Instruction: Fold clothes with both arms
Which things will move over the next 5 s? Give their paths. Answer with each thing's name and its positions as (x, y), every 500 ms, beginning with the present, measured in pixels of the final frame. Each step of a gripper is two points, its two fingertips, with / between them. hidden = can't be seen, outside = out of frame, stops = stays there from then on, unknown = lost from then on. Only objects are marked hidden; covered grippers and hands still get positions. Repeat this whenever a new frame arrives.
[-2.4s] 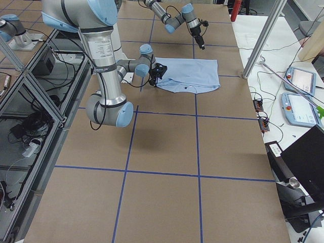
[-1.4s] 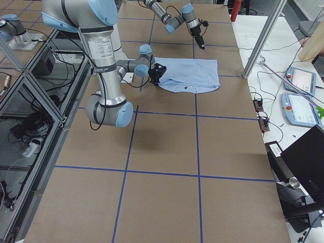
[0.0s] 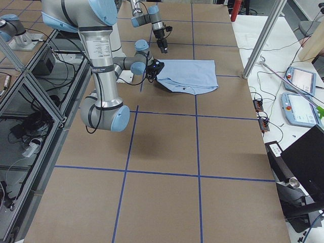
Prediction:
robot's left gripper: (162, 54)/(165, 54) (151, 58)/(154, 59) (151, 59)/(153, 60) (151, 60)/(153, 61) (153, 59)/(153, 59) (151, 51)/(151, 51) (148, 39)/(149, 39) (162, 38)/(162, 38) (179, 42)/(179, 42) (196, 49)/(196, 49) (207, 49)/(209, 50)
robot's right gripper: (156, 80)/(156, 80) (156, 80)/(156, 80) (156, 80)/(156, 80) (156, 80)/(156, 80) (156, 80)/(156, 80) (155, 78)/(155, 78) (155, 69)/(155, 69) (166, 66)/(165, 66) (179, 70)/(179, 71) (195, 78)/(195, 79) (214, 76)/(210, 82)

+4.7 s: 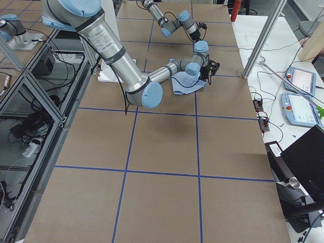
robot's left gripper: (204, 51)/(205, 51) (205, 46)/(207, 48) (202, 32)/(201, 35) (203, 6)/(200, 12) outside outside outside stops
robot's right gripper: (206, 79)/(204, 81) (215, 75)/(210, 84) (215, 95)/(213, 107) (216, 124)/(217, 139) (208, 148)/(211, 166) (195, 148)/(197, 166) (186, 154)/(187, 173) (185, 152)/(186, 171) (187, 147)/(189, 165) (187, 146)/(189, 164) (188, 143)/(191, 161)

